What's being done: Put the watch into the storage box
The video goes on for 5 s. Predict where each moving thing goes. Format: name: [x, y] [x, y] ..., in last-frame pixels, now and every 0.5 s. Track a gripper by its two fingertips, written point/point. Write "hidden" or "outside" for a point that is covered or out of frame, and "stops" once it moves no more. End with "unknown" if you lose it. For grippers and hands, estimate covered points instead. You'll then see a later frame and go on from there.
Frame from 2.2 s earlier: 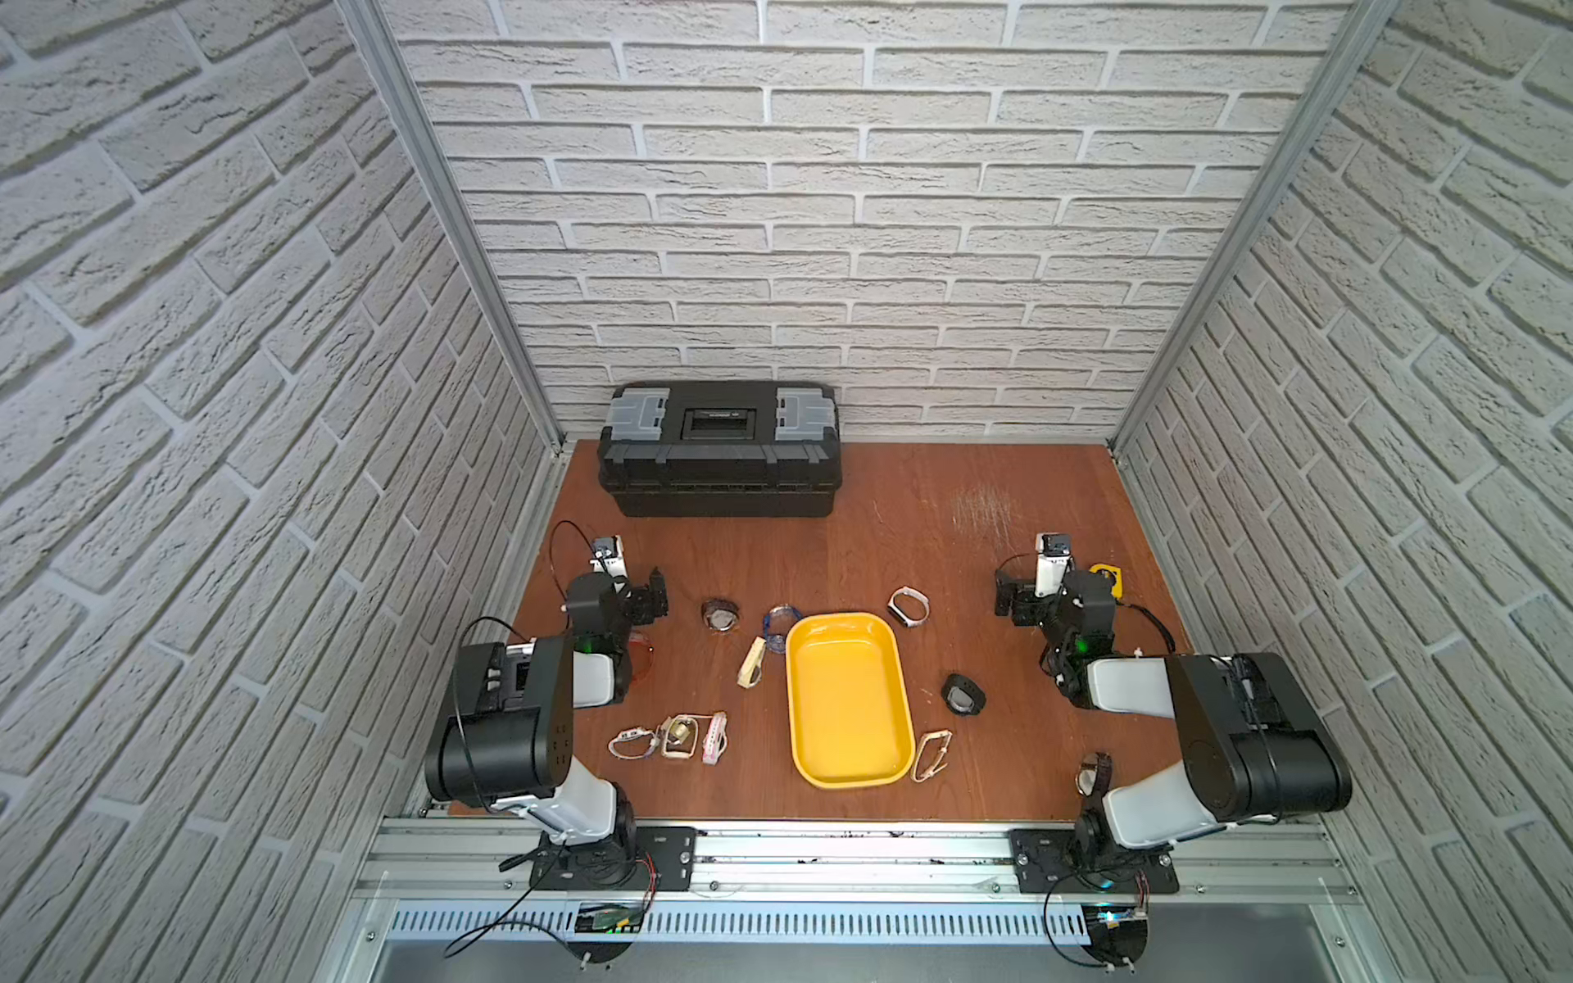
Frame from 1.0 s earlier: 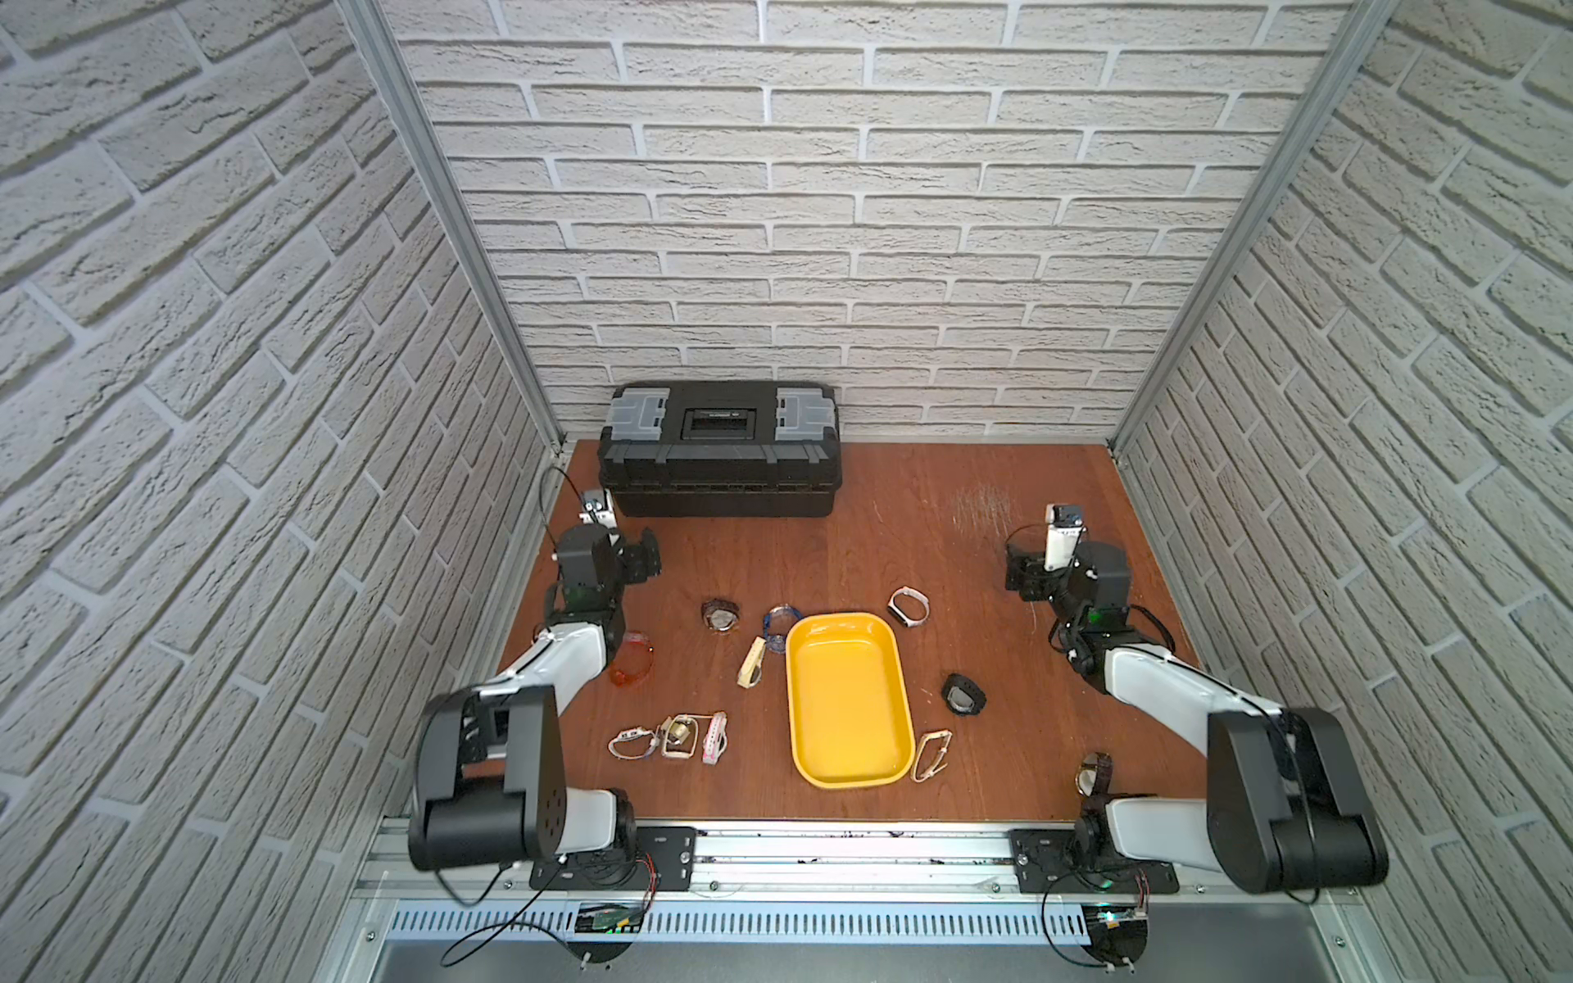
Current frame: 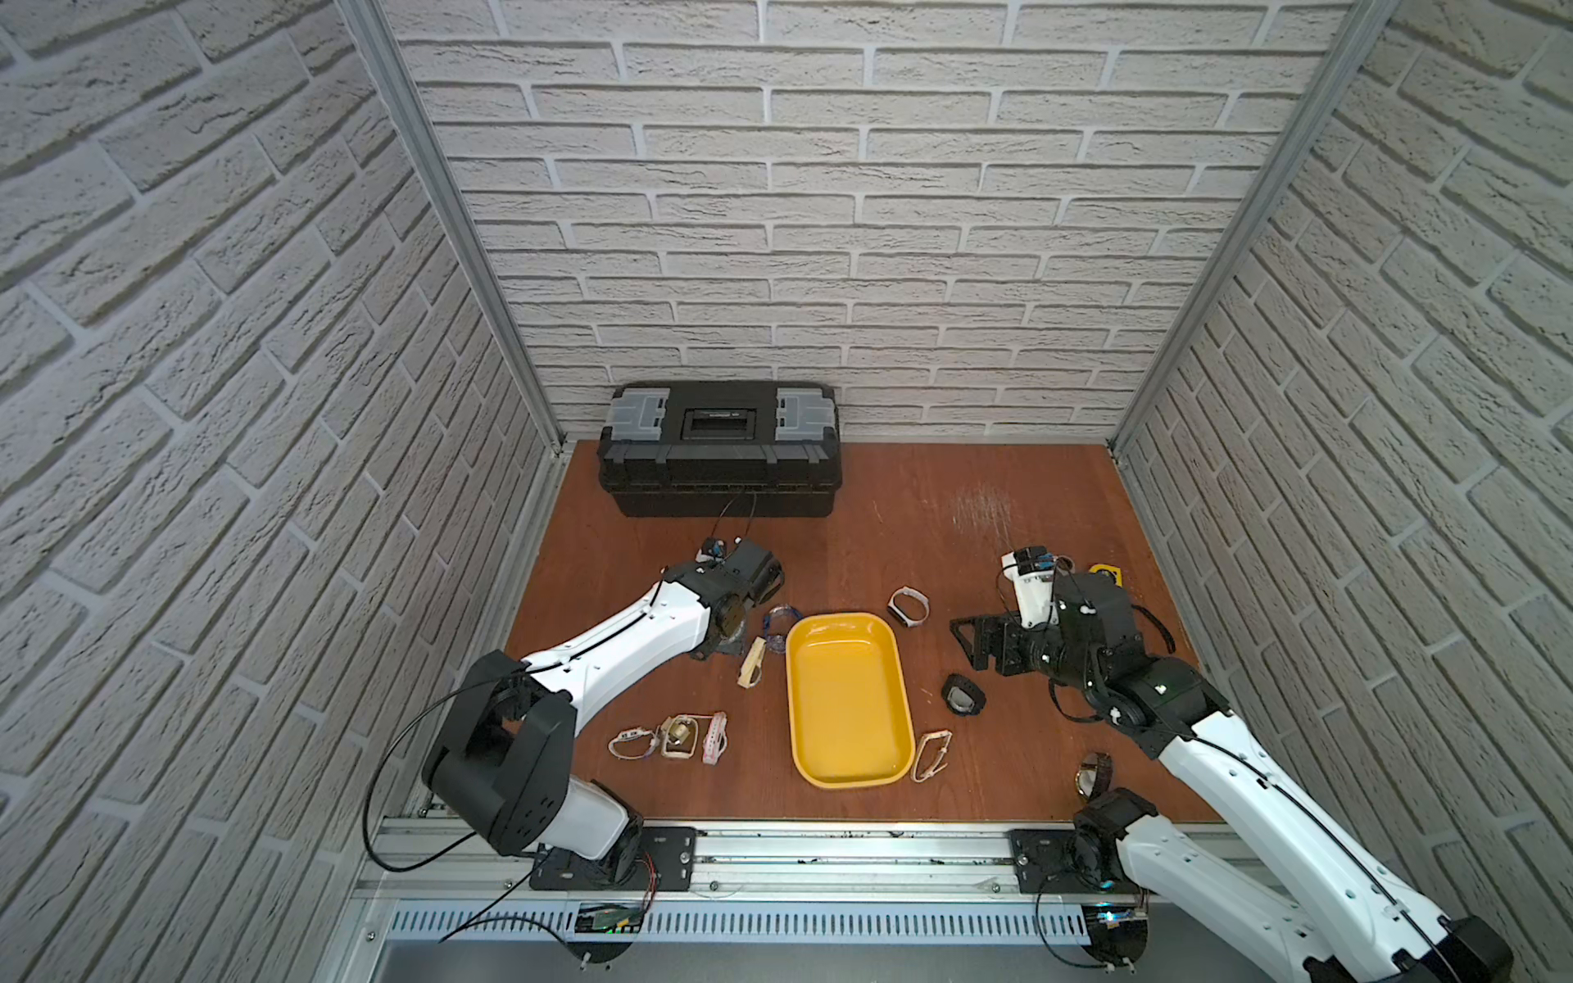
dark metal watch: hidden hidden hidden [723, 612] [729, 600] [737, 583] [765, 586] [797, 607] [806, 617] [817, 630] [835, 652]
robot's left gripper: [655, 622]/[716, 632] [671, 618]/[708, 625] [690, 611]/[696, 611] [691, 598]/[723, 596] [702, 608]/[736, 607] [719, 596]/[728, 596] [755, 574]/[763, 572] [797, 602]/[804, 600] [802, 613]/[810, 612] [803, 620]/[815, 617] [733, 613]/[786, 593]
robot's right gripper: [952, 627]/[1003, 620] [947, 623]/[996, 619] [936, 625]/[981, 620] [913, 637]/[955, 628] [911, 638]/[952, 629] [912, 637]/[952, 628] [861, 641]/[891, 630] [802, 641]/[827, 634] [813, 629]/[831, 625] [813, 630]/[818, 629] [859, 659]/[865, 657]

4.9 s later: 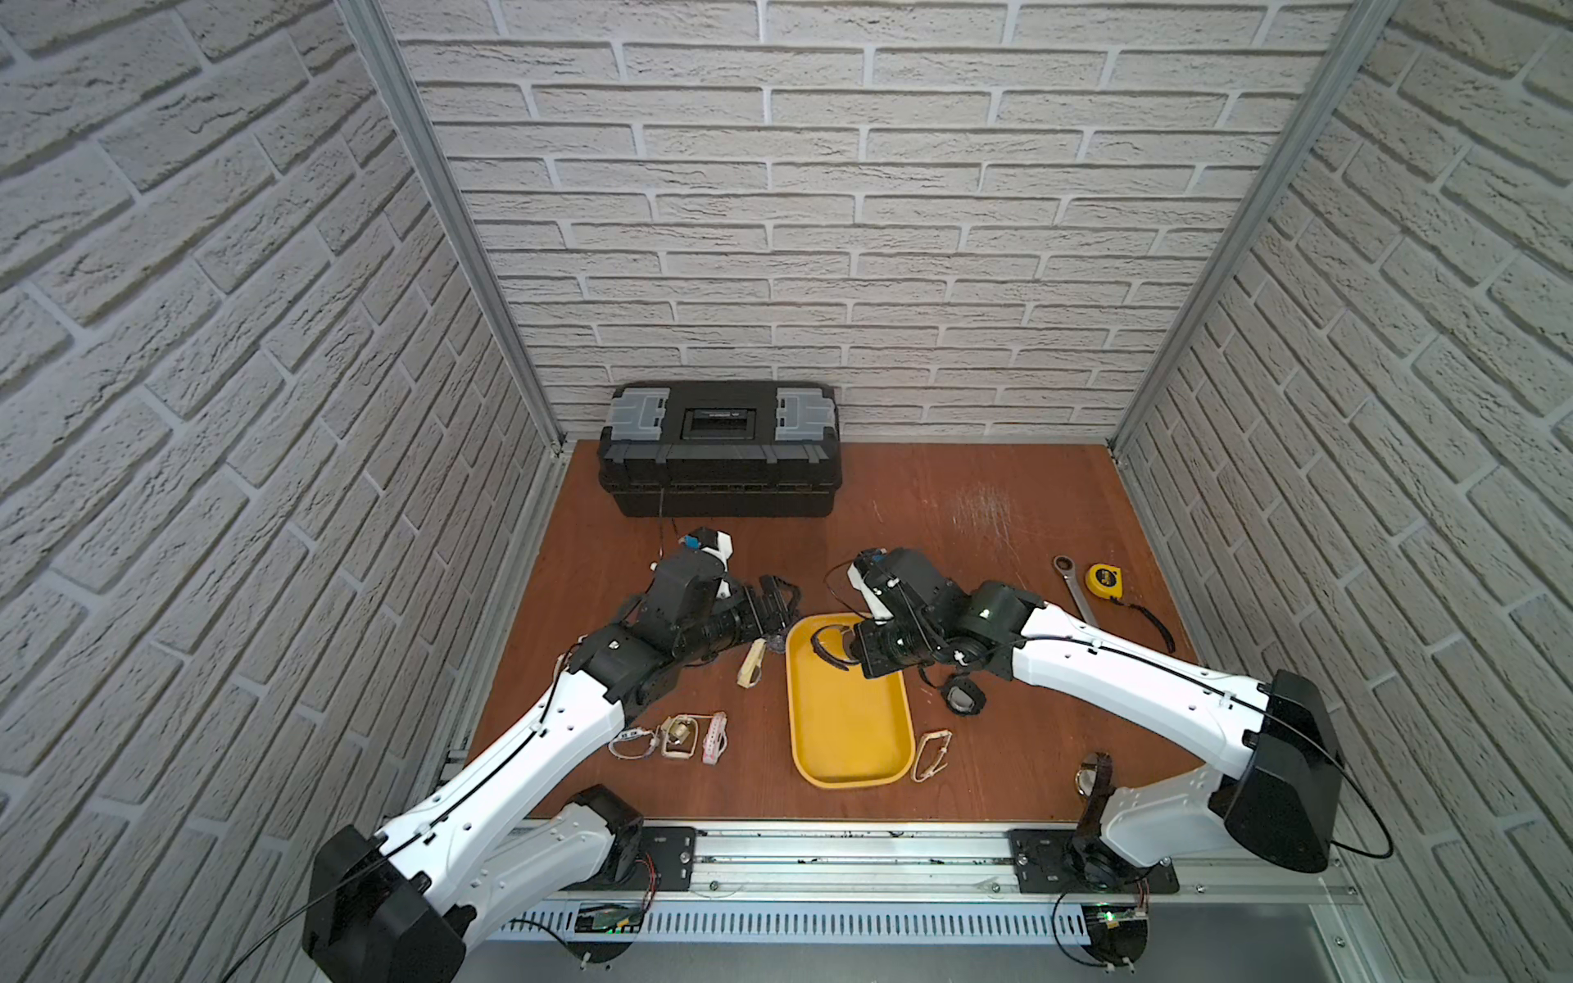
dark metal watch: [831, 646] [858, 684] stops
cream strap watch: [752, 661] [752, 661] [752, 661] [752, 660] [756, 652] [760, 643] [770, 647] [781, 656] [785, 657] [788, 656] [803, 665]
robot's left gripper: [748, 613]/[798, 594] [698, 648]/[762, 635] [700, 656]/[764, 645] [720, 662]/[770, 656] [735, 653]/[766, 653] [742, 640]/[752, 640] [764, 627]/[773, 625] [775, 635]/[784, 633] [778, 637]/[786, 635] [781, 636]/[789, 634] [728, 632]/[778, 612]
robot's right gripper: [852, 651]/[858, 649] [879, 686]/[885, 682] [855, 675]/[902, 656] [892, 715]/[935, 679] [882, 718]/[925, 682] [875, 713]/[919, 678] [792, 680]/[830, 664] [779, 674]/[809, 666] [791, 647]/[815, 646] [784, 658]/[798, 658] [804, 659]/[809, 659]

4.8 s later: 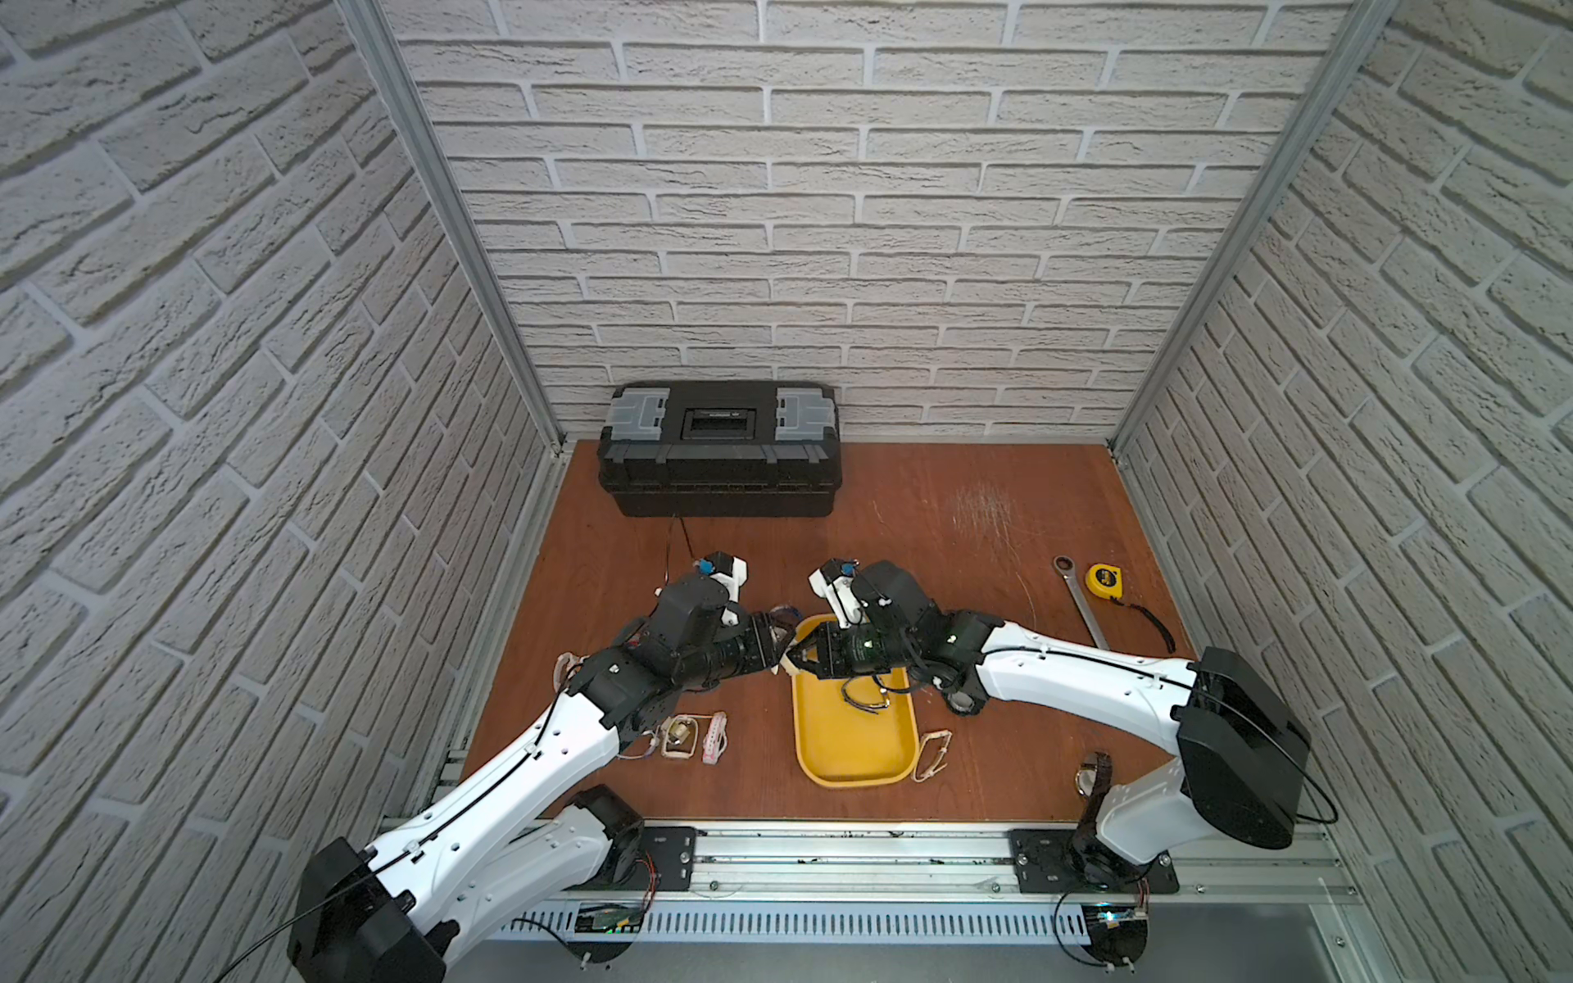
cream strap watch: [789, 656] [818, 676] hidden hidden [843, 730] stops
small square gold watch: [683, 730] [683, 730] [683, 730] [683, 730] [683, 730] hidden hidden hidden hidden [753, 662] [781, 663]
robot's left gripper: [774, 637]/[794, 631] [687, 634]/[742, 609] [673, 659]/[731, 632] [672, 673]/[731, 647] [661, 691]/[720, 664] [651, 739]/[708, 716] [664, 737]/[699, 723] [678, 729]/[685, 727] [688, 684]/[693, 683] [743, 652]/[747, 652] [775, 660]/[780, 661]
robot's right gripper: [788, 659]/[792, 659] [840, 684]/[845, 682] [855, 721]/[861, 718] [838, 733]/[874, 715] [864, 710]/[911, 684] [867, 727]/[910, 698] [858, 730]/[900, 699] [856, 731]/[899, 700] [847, 718]/[889, 689] [793, 660]/[821, 660] [777, 674]/[797, 679]

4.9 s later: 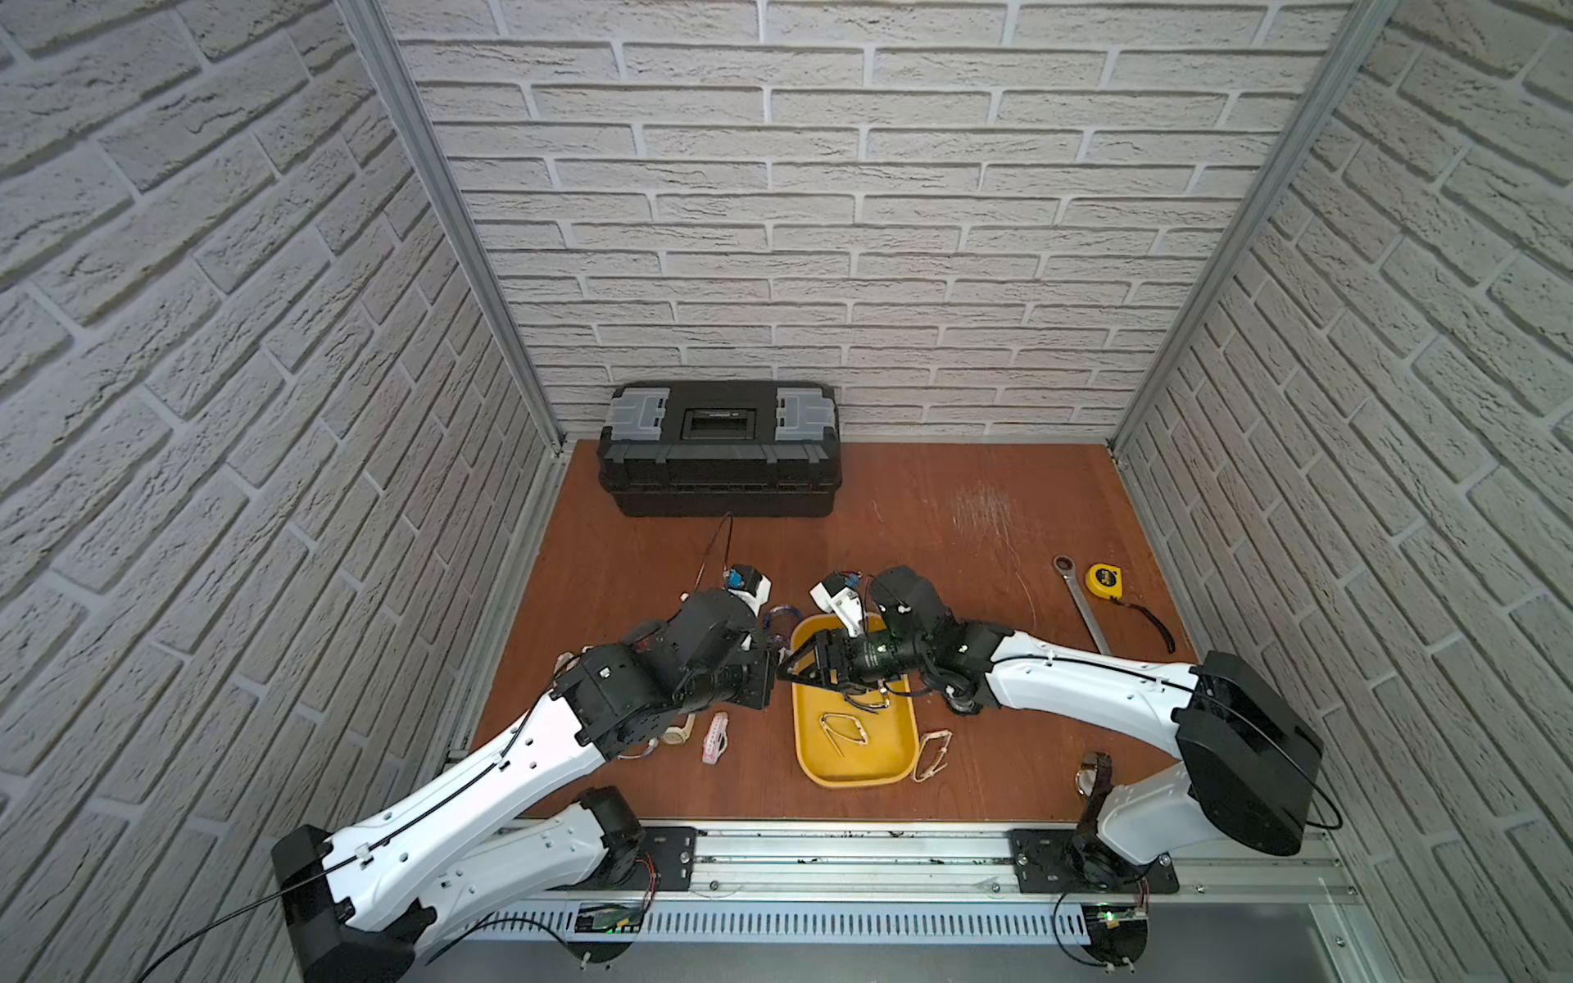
small square gold watch: [779, 664] [786, 661] [784, 659] [782, 654] hidden hidden [796, 681] [806, 679] [822, 675] [837, 667] [841, 664]
robot's left gripper: [774, 660]/[779, 661] [774, 657]/[779, 658] [778, 663]/[783, 664] [783, 667]/[787, 669] [784, 672]/[788, 673] [780, 678]/[784, 680] [768, 676]/[785, 681] [700, 645]/[762, 649] [693, 647]/[757, 648] [689, 647]/[753, 648] [728, 663]/[791, 673]
robot's right gripper: [777, 674]/[798, 679] [795, 666]/[815, 674] [790, 668]/[805, 674] [789, 665]/[803, 671] [788, 666]/[800, 671] [775, 680]/[782, 683] [777, 685]/[780, 686] [835, 657]/[841, 655] [842, 653]/[848, 650] [842, 657]/[875, 638] [954, 680]/[998, 684]

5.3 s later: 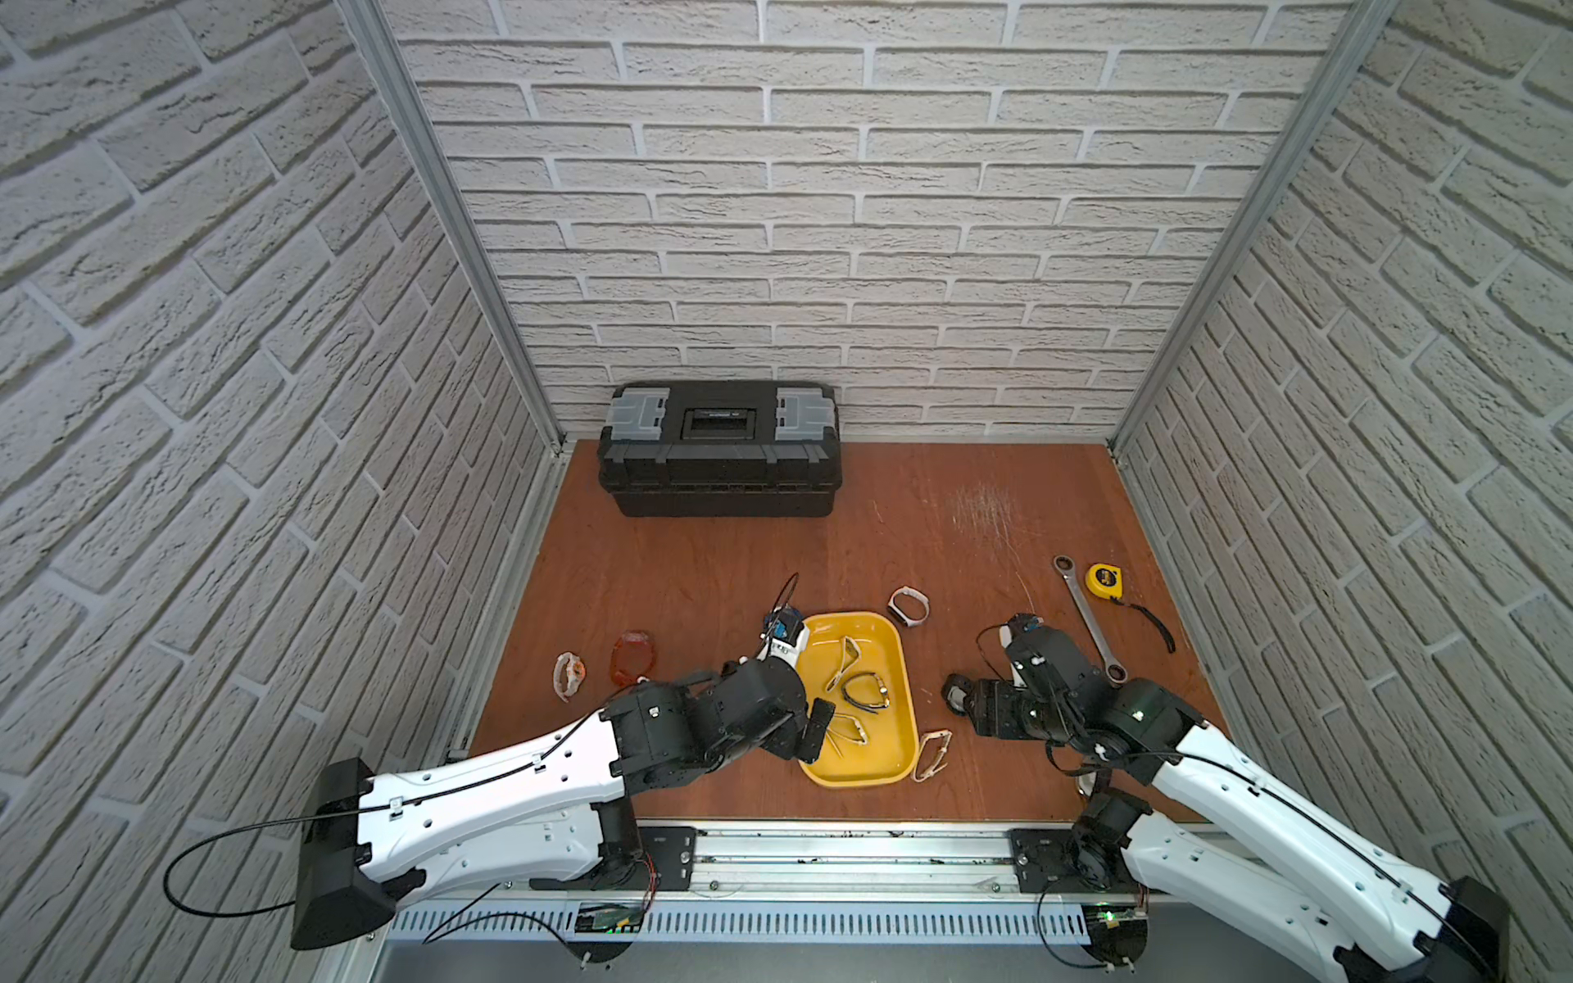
black watch: [963, 693] [963, 693] hidden hidden [935, 666] [845, 673] [837, 673] stops
robot's left gripper: [770, 682]/[832, 711] [785, 680]/[846, 712] [813, 704]/[864, 761] [821, 712]/[866, 778] [810, 703]/[857, 768] [794, 695]/[843, 757] stops
robot's right gripper: [965, 706]/[1013, 708] [964, 708]/[1008, 700] [969, 684]/[992, 680] [983, 682]/[998, 679] [958, 653]/[969, 654] [836, 672]/[845, 673] [825, 681]/[834, 683] [829, 674]/[854, 678] [865, 649]/[903, 651] [946, 737]/[1006, 746] [939, 765]/[990, 770]

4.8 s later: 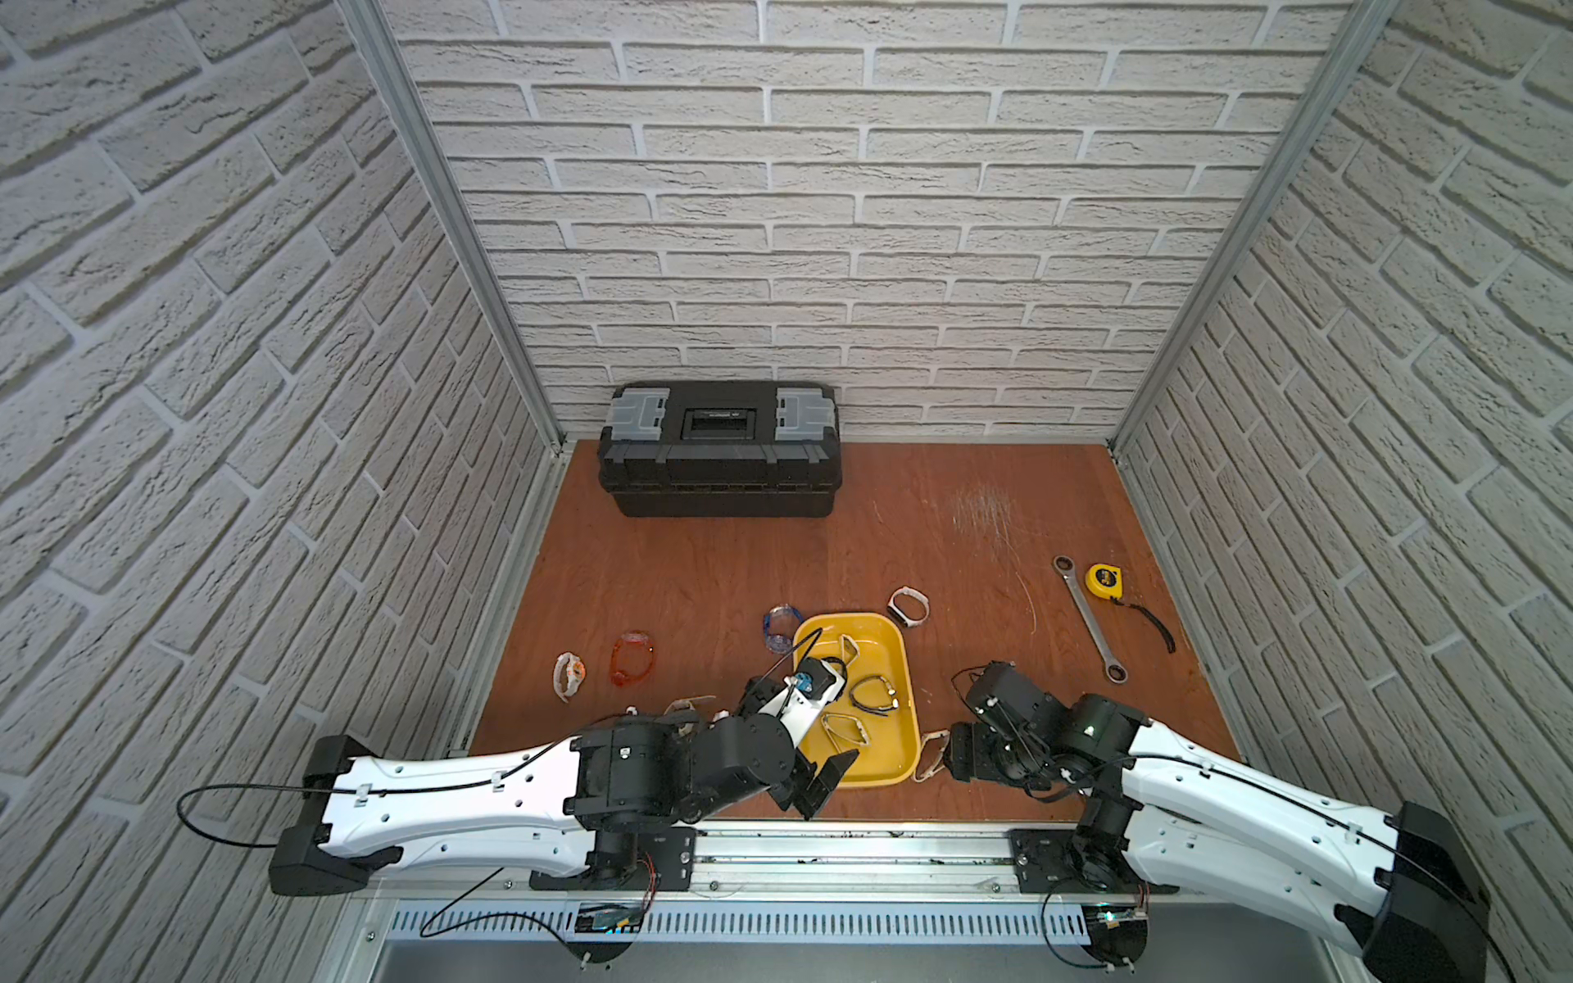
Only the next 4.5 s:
thin beige watch: [932, 754] [932, 754] [938, 754] [926, 712] [881, 728] [890, 742] stops
robot's right gripper: [944, 761]/[998, 768] [929, 757]/[976, 761] [938, 752]/[951, 752] [936, 699]/[940, 699] [880, 714]/[883, 713] [887, 738]/[901, 733] [868, 699]/[913, 687] [914, 602]/[964, 605] [903, 607]/[952, 607] [916, 608]/[957, 608]

